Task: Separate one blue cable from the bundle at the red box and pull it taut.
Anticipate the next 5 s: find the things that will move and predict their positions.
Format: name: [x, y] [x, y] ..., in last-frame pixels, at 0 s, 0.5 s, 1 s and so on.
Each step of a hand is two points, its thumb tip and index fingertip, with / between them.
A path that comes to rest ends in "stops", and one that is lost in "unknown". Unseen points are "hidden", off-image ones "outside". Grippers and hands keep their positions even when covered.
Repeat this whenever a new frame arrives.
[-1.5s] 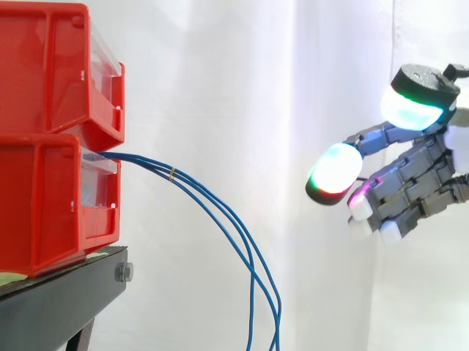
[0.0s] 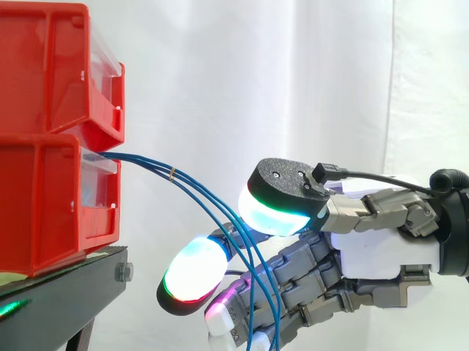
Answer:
blue cable with yellow tag: [235, 222] [235, 222] [237, 219] [243, 209] [249, 193] [255, 179] [259, 169] [257, 165] stops
plain blue cable: [226, 232] [226, 232] [229, 227] [240, 215] [253, 201] [263, 189] [269, 180] [266, 175] [264, 170] stops
plain blue cable: [233, 212] [233, 212] [233, 210] [236, 202] [245, 190] [253, 180] [262, 173] [261, 169] stops
five-fingered robot hand: [245, 209]/[173, 287] [238, 175]/[162, 262] [232, 147]/[154, 238] [229, 136]/[159, 224] [225, 130]/[170, 211] [222, 129]/[182, 198] [221, 135]/[197, 186] [221, 134]/[197, 183] [221, 133]/[198, 180] [224, 136]/[198, 181] [231, 136]/[200, 180]

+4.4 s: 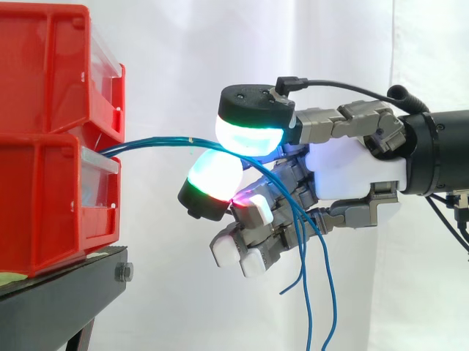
blue cable with yellow tag: [256, 162] [257, 164] [259, 154] [260, 151] [260, 150] [261, 147] [260, 146] [260, 149] [259, 151] [263, 152] [266, 150]
plain blue cable: [262, 171] [262, 173] [268, 164] [272, 161] [266, 166] [247, 181] [238, 190] [239, 192] [239, 193] [237, 195] [234, 197]
plain blue cable: [258, 165] [259, 167] [267, 159] [270, 157] [267, 157] [275, 155] [281, 155] [278, 157] [275, 160] [272, 165] [263, 176]
five-fingered robot hand: [223, 135]/[198, 181] [228, 138]/[200, 182] [242, 128]/[199, 173] [230, 118]/[201, 171] [237, 131]/[202, 170] [251, 135]/[203, 168] [249, 129]/[204, 166] [238, 126]/[205, 167] [227, 124]/[206, 168] [237, 133]/[212, 171] [254, 145]/[219, 172]

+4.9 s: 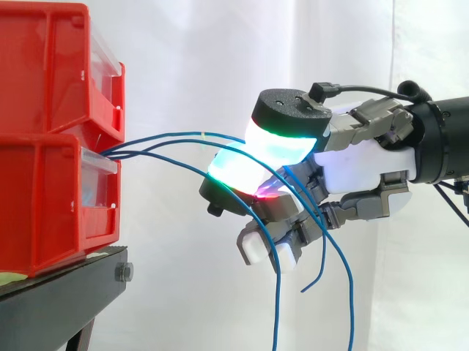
blue cable with yellow tag: [267, 154] [265, 138] [259, 137] [257, 133] [254, 121] [252, 108] [250, 104] [249, 103] [250, 101] [252, 95] [256, 91]
plain blue cable: [235, 197] [231, 200] [229, 201] stops
plain blue cable: [270, 170] [237, 203] [235, 209] stops
five-fingered robot hand: [250, 143]/[218, 174] [268, 153]/[219, 162] [229, 88]/[213, 162] [229, 104]/[214, 154] [229, 96]/[215, 139] [230, 84]/[215, 125] [231, 81]/[215, 121] [232, 81]/[216, 120] [233, 79]/[218, 118] [236, 73]/[220, 113] [243, 72]/[225, 108]

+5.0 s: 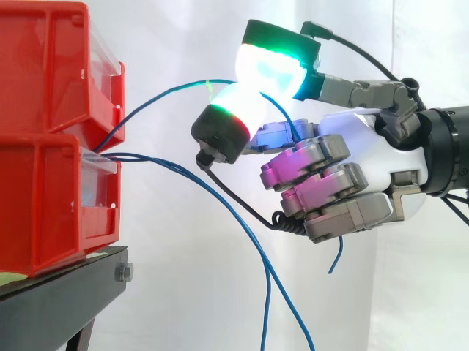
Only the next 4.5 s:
blue cable with yellow tag: [256, 91] [270, 121] [276, 134] [273, 126] [274, 122] [275, 122] [281, 129] [292, 161] [292, 162] [292, 164]
five-fingered robot hand: [243, 72]/[225, 108] [254, 103]/[240, 138] [259, 117]/[246, 151] [259, 108]/[245, 143] [260, 104]/[246, 137] [262, 105]/[250, 139] [268, 111]/[256, 147] [277, 145]/[267, 182] [277, 147]/[267, 184] [277, 149]/[267, 186]

